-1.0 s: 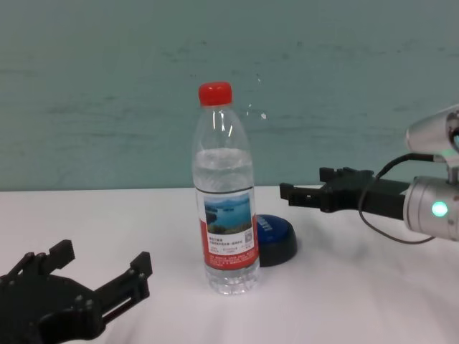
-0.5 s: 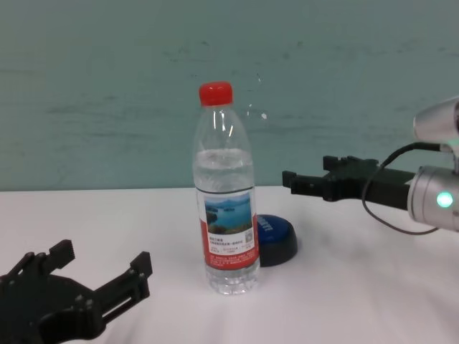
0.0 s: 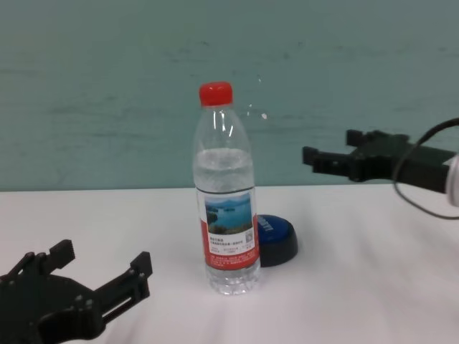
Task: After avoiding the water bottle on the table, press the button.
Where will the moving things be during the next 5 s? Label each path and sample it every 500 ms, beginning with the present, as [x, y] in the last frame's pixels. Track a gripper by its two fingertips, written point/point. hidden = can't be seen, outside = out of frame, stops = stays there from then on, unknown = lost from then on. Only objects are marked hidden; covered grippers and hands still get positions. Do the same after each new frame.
robot's right gripper: [308, 146]/[350, 132] [349, 138]/[394, 124] [398, 145]/[447, 134] [412, 169]/outside [382, 194]/[436, 182] [350, 218]/[400, 199] [342, 222]/[391, 202] [343, 218]/[390, 203] [341, 213]/[385, 202] [344, 218]/[389, 206] [334, 234]/[380, 218]

